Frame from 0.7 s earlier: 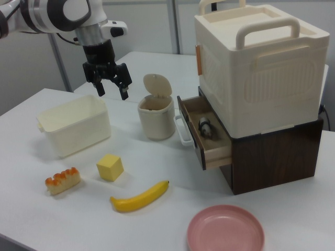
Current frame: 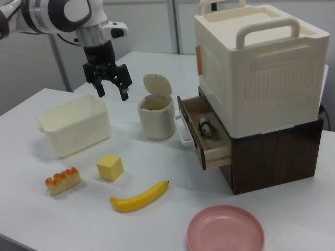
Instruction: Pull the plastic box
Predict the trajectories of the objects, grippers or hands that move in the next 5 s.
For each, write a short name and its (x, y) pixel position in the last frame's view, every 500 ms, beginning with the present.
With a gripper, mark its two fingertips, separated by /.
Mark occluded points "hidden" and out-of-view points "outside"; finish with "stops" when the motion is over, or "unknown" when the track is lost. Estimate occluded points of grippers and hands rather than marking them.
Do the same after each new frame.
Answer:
white plastic box: (75, 126) (75, 126) (75, 126) (75, 126) (75, 126) (75, 126) (75, 126) (77, 127) (79, 129) (81, 131) (81, 131)
black robot gripper: (102, 96)/(125, 100) (102, 97)/(125, 100) (102, 97)/(125, 101) (92, 100)/(116, 101) (80, 102)/(107, 101) (68, 105)/(97, 101) (62, 112)/(89, 103) (65, 117)/(90, 108) (70, 123)/(95, 113) (75, 128)/(99, 119) (75, 122)/(99, 112)

